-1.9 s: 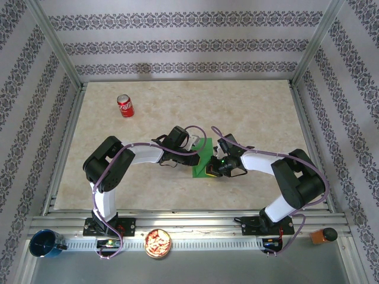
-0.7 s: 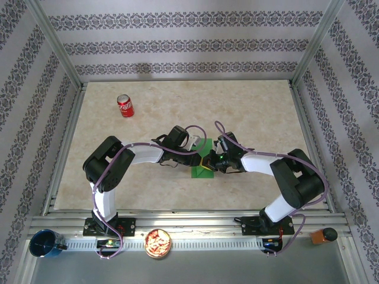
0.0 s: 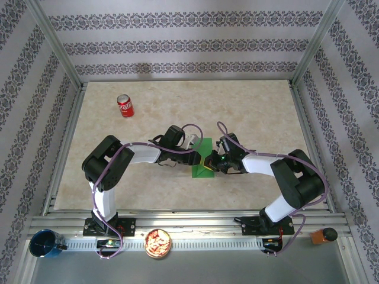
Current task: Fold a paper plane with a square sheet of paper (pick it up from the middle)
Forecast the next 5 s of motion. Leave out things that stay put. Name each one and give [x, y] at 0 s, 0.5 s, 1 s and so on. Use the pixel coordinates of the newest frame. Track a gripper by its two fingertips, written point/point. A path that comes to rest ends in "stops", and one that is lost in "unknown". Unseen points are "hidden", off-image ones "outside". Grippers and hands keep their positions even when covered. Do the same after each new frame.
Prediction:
robot's right gripper: [204, 164]/[204, 165] [203, 164]/[204, 164] [204, 163]/[204, 164] [204, 163]/[204, 163] [208, 168]/[208, 168] [209, 172]/[210, 172] stops

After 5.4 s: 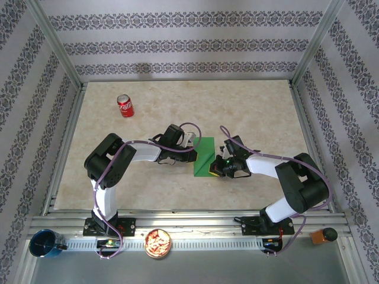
robot's right gripper: [210, 171]/[210, 171] [210, 171]/[210, 171] [210, 171]/[210, 171] [210, 171]/[210, 171] [210, 171]/[211, 172] [211, 164]/[212, 165] [205, 156]/[205, 156] [204, 157]/[204, 157] [206, 158]/[206, 158] [212, 157]/[212, 157] [213, 152]/[214, 153]

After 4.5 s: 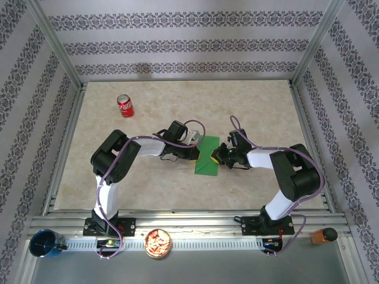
robot's left gripper: [199, 157]/[199, 157] [199, 157]/[199, 157] [199, 157]/[199, 157] [199, 157]/[199, 157] [199, 157]/[200, 157] [197, 149]/[199, 149] [206, 163]/[206, 163] [208, 165]/[208, 165] [204, 168]/[204, 168] [202, 169]/[203, 169] [200, 170]/[200, 170]

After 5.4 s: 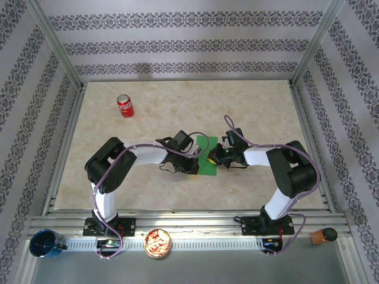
robot's left gripper: [197, 173]/[197, 173] [196, 171]/[196, 171] [203, 164]/[203, 164] [200, 167]/[200, 167] [200, 167]/[200, 167] [200, 167]/[200, 167] [199, 167]/[199, 167] [197, 169]/[197, 169] [197, 169]/[197, 169] [206, 164]/[206, 164] [200, 171]/[200, 171]
robot's right gripper: [208, 158]/[208, 158] [208, 158]/[208, 158] [208, 158]/[208, 158] [208, 158]/[209, 158] [203, 161]/[203, 162] [209, 157]/[209, 158] [219, 149]/[219, 149] [208, 155]/[209, 155] stops

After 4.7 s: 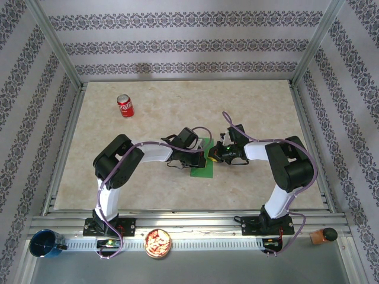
robot's left gripper: [204, 167]/[204, 167] [197, 173]/[197, 173] [186, 179]/[186, 179] [200, 166]/[200, 166] [197, 170]/[197, 170] [196, 170]/[196, 170] [197, 170]/[197, 170] [199, 169]/[202, 169] [202, 163]/[202, 163] [198, 168]/[199, 168] [199, 168]/[199, 168]
robot's right gripper: [208, 156]/[208, 157] [208, 157]/[208, 157] [208, 157]/[208, 157] [208, 157]/[208, 157] [207, 157]/[208, 158] [201, 164]/[202, 164] [213, 154]/[214, 155] [215, 161]/[217, 163] [212, 170]/[216, 173] [212, 174]/[216, 177] [209, 173]/[214, 177]

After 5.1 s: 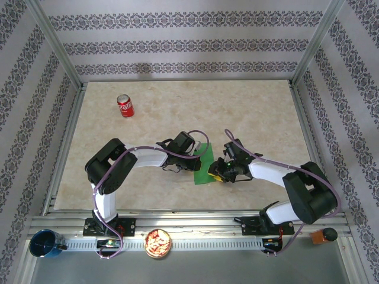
green paper sheet: [203, 163] [204, 163] [204, 164] [204, 164] [204, 163] [207, 155] [214, 148] [210, 154] [197, 160] [194, 161] [193, 161]
robot's left gripper: [199, 168]/[199, 168] [200, 168]/[200, 168] [201, 169]/[201, 169] [201, 169]/[201, 169] [199, 164]/[203, 164] [181, 147]/[191, 149] [152, 146]/[170, 147] [133, 156]/[150, 151] [136, 155]/[150, 152] [163, 161]/[171, 158] [173, 159]/[180, 156]
robot's right gripper: [209, 173]/[214, 176] [206, 164]/[212, 168] [207, 161]/[213, 165] [209, 160]/[211, 162] [208, 160]/[208, 160] [208, 151]/[208, 151] [218, 138]/[218, 138] [212, 147]/[212, 146] [175, 161]/[183, 159] [201, 157]/[204, 158] [202, 162]/[203, 162]

